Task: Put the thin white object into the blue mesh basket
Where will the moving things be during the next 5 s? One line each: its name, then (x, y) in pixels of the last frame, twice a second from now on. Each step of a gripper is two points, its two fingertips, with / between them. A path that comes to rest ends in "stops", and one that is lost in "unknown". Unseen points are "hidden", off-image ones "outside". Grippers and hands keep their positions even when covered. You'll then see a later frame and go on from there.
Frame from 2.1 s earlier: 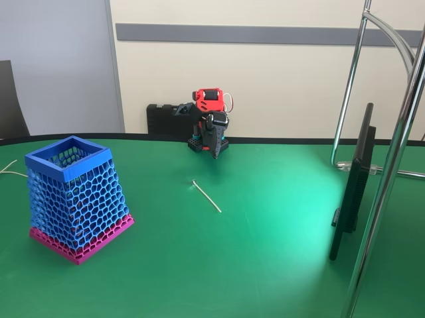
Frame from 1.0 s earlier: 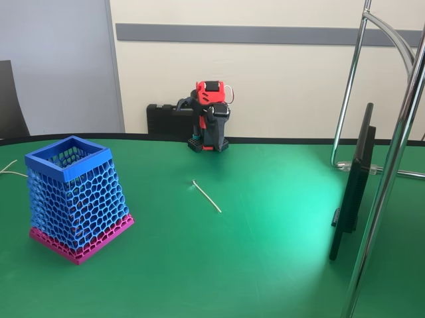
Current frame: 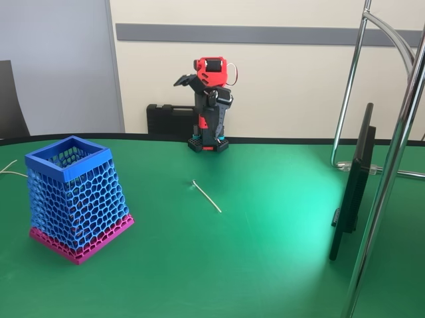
thin white stick: (207, 196) (207, 196) (207, 196) (207, 196) (207, 196) (207, 196) (207, 196) (207, 195) (204, 195) (194, 198) (193, 200)
gripper: (215, 141)/(215, 141) (201, 154)/(201, 154) (182, 166)/(183, 166) (188, 173)/(198, 173) (195, 177)/(207, 177) (196, 181)/(206, 181) (195, 183)/(205, 183) (193, 184)/(203, 184) (193, 185)/(202, 185) (192, 185)/(194, 185) (193, 189)/(194, 189)

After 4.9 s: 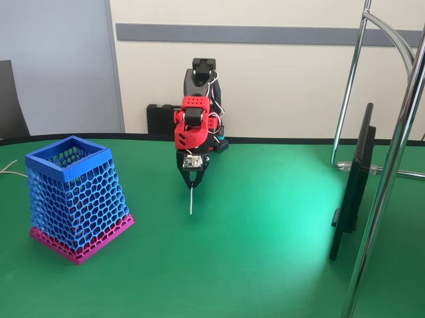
thin white stick: (191, 199) (201, 202) (197, 176) (177, 139) (142, 126) (108, 131) hidden hidden hidden hidden hidden
gripper: (192, 189)/(194, 189) (206, 198)/(207, 198) (214, 184)/(215, 184) (212, 150)/(212, 149) (173, 131)/(173, 130) (123, 128)/(123, 127) (84, 133)/(82, 131) (55, 120)/(41, 106) (62, 89)/(54, 80) (128, 74)/(127, 73) (184, 107)/(184, 107)

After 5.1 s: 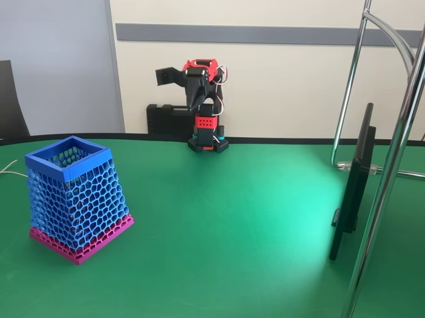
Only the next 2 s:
gripper: (189, 110)/(189, 110) (200, 140)/(200, 140) (201, 155)/(201, 155) (201, 159)/(201, 159) (201, 159)/(201, 159)

